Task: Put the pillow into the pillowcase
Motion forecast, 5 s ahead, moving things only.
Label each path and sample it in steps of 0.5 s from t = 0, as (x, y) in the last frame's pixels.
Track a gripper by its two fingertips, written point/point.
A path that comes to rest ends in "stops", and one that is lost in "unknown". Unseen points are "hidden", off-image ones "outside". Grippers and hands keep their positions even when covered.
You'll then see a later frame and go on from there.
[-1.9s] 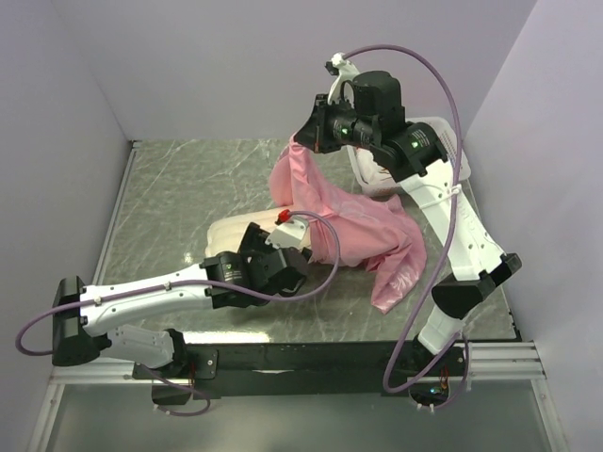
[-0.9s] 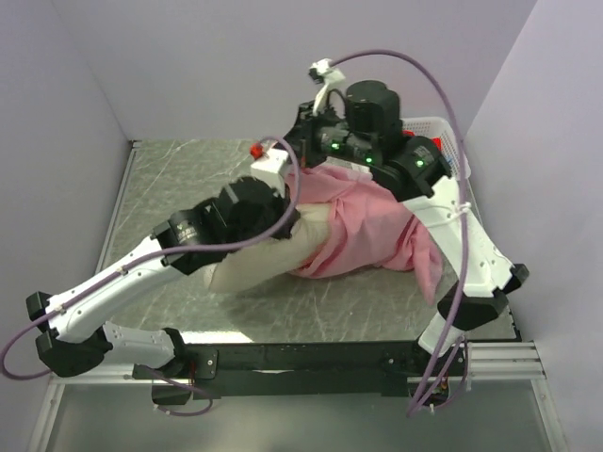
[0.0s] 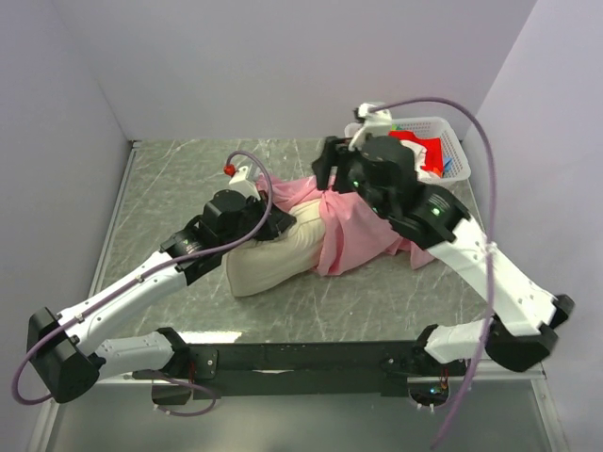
cream pillow: (294, 240) (294, 240) (294, 240) (294, 240) (291, 237) (286, 233) (283, 234) (284, 237) (286, 255) (292, 259) (293, 259)
pink pillowcase: (356, 222) (360, 218) (360, 218) (360, 218) (362, 215) (354, 211) (348, 214) (347, 222) (335, 226) (326, 223) (326, 223)
robot's left gripper: (294, 219)/(294, 219) (294, 219)/(294, 219) (293, 218)/(293, 218) (292, 217)/(292, 217) (288, 211)/(288, 211) (273, 188)/(273, 187) (272, 187)/(273, 187) (262, 185)/(276, 172) (184, 204)/(204, 179) (207, 285)/(225, 263) (227, 273)/(230, 270)
robot's right gripper: (312, 164)/(339, 161) (307, 203)/(318, 200) (313, 200)/(326, 197) (315, 200)/(327, 198) (296, 201)/(296, 201) (277, 226)/(277, 226) (247, 230)/(247, 230) (250, 185)/(250, 185) (266, 194)/(266, 194) (277, 242)/(293, 234) (287, 286)/(299, 277)

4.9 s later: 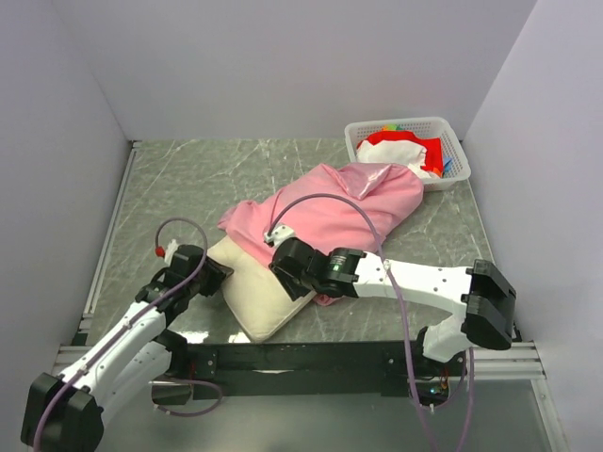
cream pillow: (293, 259) (293, 256) (292, 257) (292, 255) (289, 226) (297, 218) (305, 226) (302, 224) (302, 224) (300, 213) (269, 156)
pink pillowcase: (326, 223) (327, 222) (333, 249) (343, 264) (342, 257) (349, 257) (358, 259) (357, 257) (357, 257) (343, 251) (277, 206)
robot's left gripper: (225, 277)/(231, 270) (227, 267)/(227, 267) (229, 236)/(229, 235) (238, 225)/(242, 221) (169, 197)/(183, 167) (210, 240)/(214, 212) (251, 229)/(256, 203) (244, 248)/(249, 222) (263, 244)/(267, 220) (254, 195)/(254, 195) (213, 81)/(213, 81)
robot's right gripper: (287, 287)/(298, 278) (300, 268)/(300, 268) (247, 302)/(247, 302) (251, 216)/(251, 216) (304, 155)/(304, 155) (317, 153)/(317, 153) (318, 157)/(318, 157) (323, 153)/(323, 153) (321, 152)/(321, 152) (323, 151)/(323, 151) (335, 133)/(335, 133)

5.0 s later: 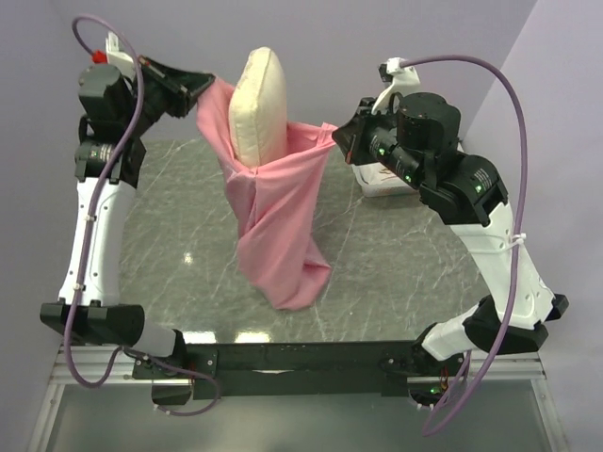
cream pillow: (266, 151) (277, 156) (332, 161) (288, 181) (327, 201) (317, 251) (320, 263) (324, 269) (329, 275) (332, 279) (332, 279)
pink pillowcase: (271, 202) (266, 179) (334, 189) (299, 207) (345, 214) (338, 266) (339, 268) (338, 273) (337, 278) stops
robot's left gripper: (212, 75)/(212, 75) (217, 50)/(217, 50) (227, 40)/(227, 40) (228, 74)/(228, 74) (233, 118)/(233, 118) (198, 225)/(208, 200) (218, 252)/(235, 235) (231, 263)/(231, 263) (196, 249)/(224, 232) (245, 236)/(260, 229) (269, 238)/(269, 238)
robot's right gripper: (335, 132)/(335, 132) (341, 119)/(341, 119) (373, 105)/(373, 105) (346, 133)/(346, 133) (384, 79)/(384, 79) (291, 286)/(291, 286) (265, 228)/(279, 224) (254, 198)/(274, 194) (273, 222)/(273, 222) (284, 232)/(284, 232) (284, 232)/(284, 232)

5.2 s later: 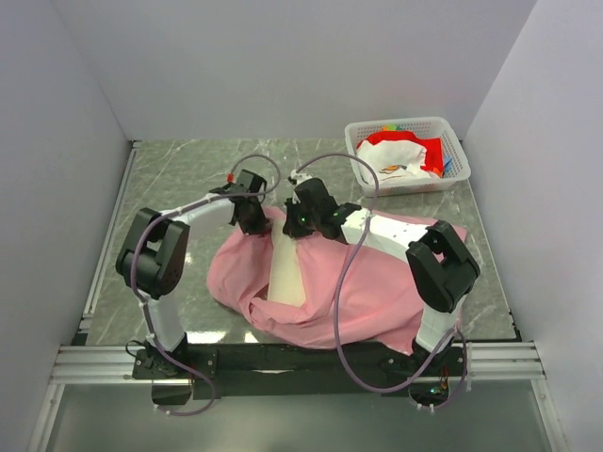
cream pillow: (332, 279) (330, 276) (324, 266) (321, 262) stops
pink pillowcase: (337, 282) (334, 275) (330, 267) (330, 263) (330, 264) (333, 267) (338, 269) (339, 268) stops
robot's left gripper: (264, 231)/(264, 231) (242, 199)/(242, 199) (254, 181)/(254, 181) (263, 173)/(263, 173) (268, 192)/(273, 187) (187, 230)/(207, 204) (214, 263)/(222, 247) (217, 226)/(217, 226) (203, 215)/(203, 215) (193, 255)/(203, 240) (209, 285)/(221, 263)
robot's right gripper: (285, 231)/(285, 231) (284, 231)/(284, 231) (273, 200)/(279, 200) (273, 173)/(295, 172) (293, 178)/(293, 178) (273, 194)/(286, 192) (234, 282)/(243, 271) (227, 292)/(242, 276) (246, 260)/(246, 260) (251, 260)/(251, 260) (252, 259)/(252, 259)

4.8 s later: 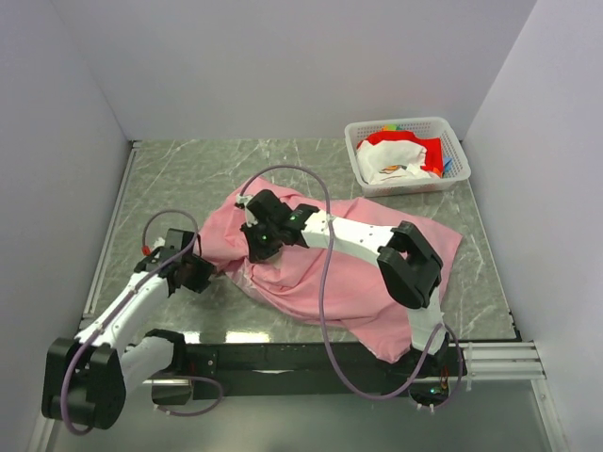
pink pillowcase: (338, 264) (338, 264) (333, 263) (323, 265) (323, 266) (325, 266) (327, 266) (327, 263) (326, 258) (317, 248) (296, 243)
robot's left gripper: (209, 281)/(215, 271) (216, 270)/(217, 267) (175, 246)/(175, 246) (155, 252)/(171, 227) (218, 244)/(241, 231) (240, 265)/(253, 258) (234, 263)/(234, 263) (215, 258)/(215, 258) (222, 258)/(245, 244) (262, 232)/(270, 229) (214, 214)/(215, 213)
robot's right gripper: (252, 260)/(252, 260) (252, 260)/(252, 260) (246, 260)/(246, 260) (253, 234)/(265, 229) (289, 170)/(300, 168) (286, 203)/(298, 200) (285, 199)/(286, 199) (292, 180)/(292, 180) (289, 163)/(289, 163) (279, 139)/(279, 139) (279, 151)/(295, 152)

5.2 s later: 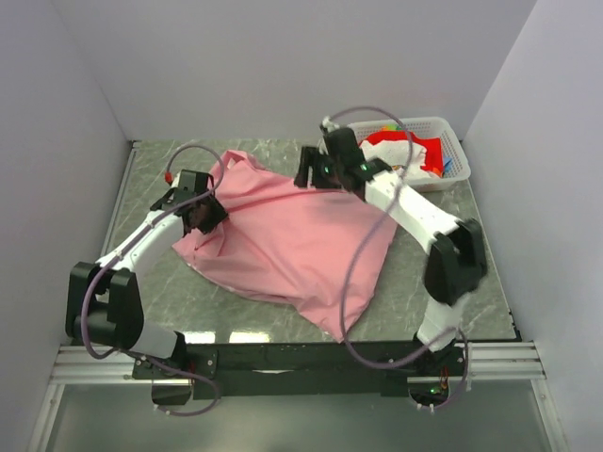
pink pillowcase: (289, 241) (289, 241) (288, 241) (287, 241) (283, 236) (268, 215) (258, 186) (256, 206) (253, 214) (247, 200) (240, 198)
robot's left gripper: (217, 224)/(226, 216) (217, 225)/(228, 215) (208, 169)/(233, 152) (231, 158)/(251, 149) (229, 141)/(229, 141) (170, 111)/(170, 111) (122, 96)/(122, 96) (106, 108)/(106, 108) (97, 102)/(97, 102) (113, 98)/(113, 98) (118, 104)/(118, 104)
robot's right gripper: (294, 183)/(315, 184) (350, 246)/(373, 254) (379, 212)/(398, 229) (375, 211)/(393, 227) (383, 202)/(394, 214) (398, 170)/(398, 170) (407, 151)/(407, 151) (439, 155)/(439, 155) (382, 194)/(382, 194) (414, 172)/(414, 172) (436, 167)/(436, 167)

